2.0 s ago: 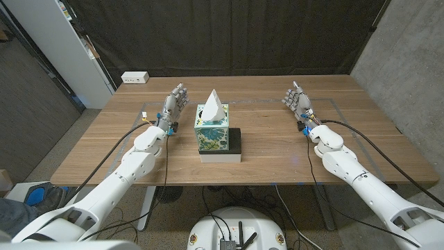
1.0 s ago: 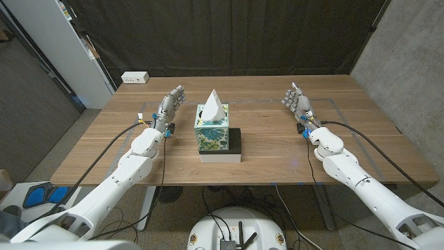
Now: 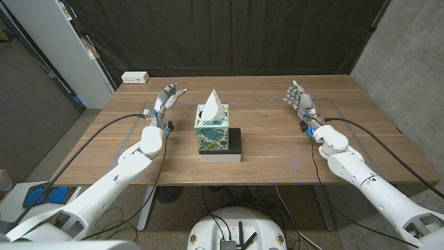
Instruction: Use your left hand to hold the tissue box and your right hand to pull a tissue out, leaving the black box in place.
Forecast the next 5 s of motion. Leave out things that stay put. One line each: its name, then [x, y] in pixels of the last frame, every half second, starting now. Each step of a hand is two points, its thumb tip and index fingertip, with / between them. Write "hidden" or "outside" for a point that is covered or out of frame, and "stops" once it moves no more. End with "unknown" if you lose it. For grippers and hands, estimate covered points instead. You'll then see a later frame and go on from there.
left robot hand: [187, 90]/[177, 84] [191, 93]/[179, 85] [192, 97]/[181, 87] [191, 101]/[179, 91] [189, 105]/[177, 95] [188, 110]/[177, 100] [187, 114]/[177, 103] [184, 119]/[175, 108] [183, 123]/[174, 111] [184, 128]/[177, 113] [185, 133]/[179, 115]
right robot hand: [294, 81]/[289, 88] [292, 82]/[287, 89] [292, 83]/[287, 90] [293, 83]/[288, 90] [292, 83]/[288, 90] [291, 84]/[287, 91] [290, 85]/[287, 92] [289, 86]/[286, 93] [288, 87]/[285, 93] [286, 88]/[284, 94] [284, 88]/[282, 94]

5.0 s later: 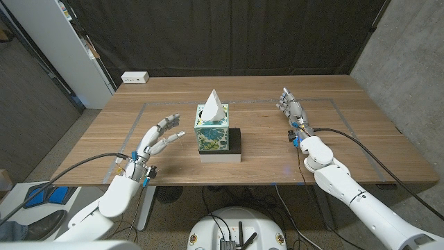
green floral tissue box: [212, 128] [212, 128] [212, 128] [212, 128] [212, 128] [212, 128] [214, 127] [217, 127] [217, 126] [216, 124] [216, 120]
white tissue: [214, 108] [214, 108] [214, 108] [214, 108] [214, 108] [214, 108] [216, 107] [218, 107] [219, 106] [219, 104] [218, 98]
left robot hand: [185, 133]/[179, 115] [185, 133]/[182, 114] [185, 134]/[184, 113] [186, 135]/[187, 112] [190, 135]/[192, 112] [193, 135]/[196, 112] [198, 135]/[201, 113] [202, 135]/[204, 114] [203, 133]/[204, 113] [202, 131]/[203, 111] [201, 126]/[202, 107]
right robot hand: [284, 88]/[282, 94] [284, 90]/[282, 96] [284, 91]/[282, 98] [284, 93]/[282, 100] [285, 94]/[283, 101] [286, 95]/[284, 102] [288, 97]/[286, 103] [291, 98]/[289, 105] [293, 98]/[290, 105] [294, 96]/[291, 103] [295, 93]/[291, 101]

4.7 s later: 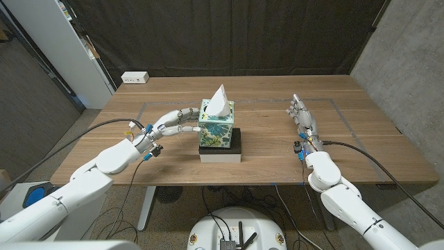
green floral tissue box: [216, 124] [216, 117] [216, 111] [216, 110] [218, 109] [220, 109] stops
white tissue: [219, 103] [218, 95] [218, 87] [219, 86] [221, 86] [223, 86] stops
left robot hand: [201, 129]/[203, 110] [200, 123]/[202, 104] [200, 117]/[201, 98] [201, 116]/[202, 96] [203, 114]/[204, 96] [204, 114]/[206, 96] stops
right robot hand: [295, 95]/[291, 102] [295, 92]/[291, 100] [295, 90]/[290, 97] [293, 89]/[289, 97] [295, 93]/[290, 99] [298, 97]/[292, 104] [301, 105]/[294, 110] [302, 106]/[295, 111] [303, 104]/[296, 109] [306, 94]/[299, 101] [313, 81]/[306, 88]

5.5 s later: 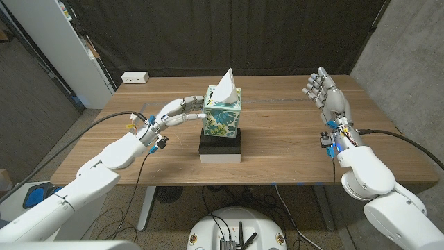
white tissue: [225, 88] [225, 88] [226, 88] [227, 88] [228, 89] [229, 89] [229, 89] [230, 88] [232, 88] stops
right robot hand: [321, 68]/[312, 75] [323, 62]/[317, 69] [318, 62]/[320, 63] [308, 65]/[319, 59] [298, 69]/[315, 56] [291, 71]/[314, 51] [289, 72]/[312, 49] [282, 71]/[301, 47] [270, 71]/[286, 45] [257, 71]/[271, 43] [249, 70]/[260, 41]

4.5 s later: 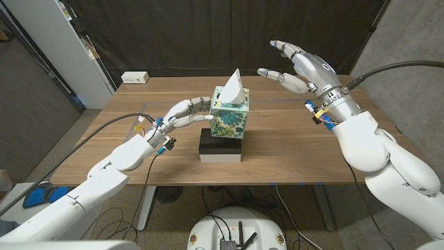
right robot hand: [257, 71]/[271, 43] [249, 70]/[260, 41] [244, 72]/[250, 44] [239, 75]/[241, 49] [238, 77]/[237, 55] [238, 80]/[235, 60] [238, 83]/[235, 65] [237, 86]/[235, 72] [236, 86]/[235, 77] [235, 85]/[236, 77] [236, 82]/[238, 75]

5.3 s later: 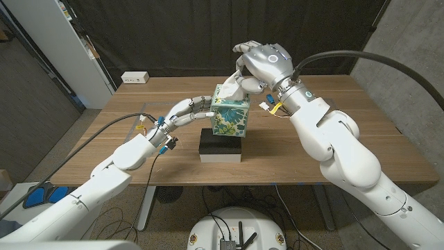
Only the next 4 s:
white tissue: [232, 86] [234, 83] [236, 78] [238, 73] [239, 68] [241, 65] [244, 63] [247, 60] [249, 57]
right robot hand: [237, 80]/[239, 72] [239, 72]/[241, 65] [242, 63]/[244, 55] [246, 55]/[248, 46] [247, 48]/[250, 39] [251, 41]/[253, 31] [255, 37]/[257, 26] [260, 31]/[262, 20] [264, 25]/[267, 14]

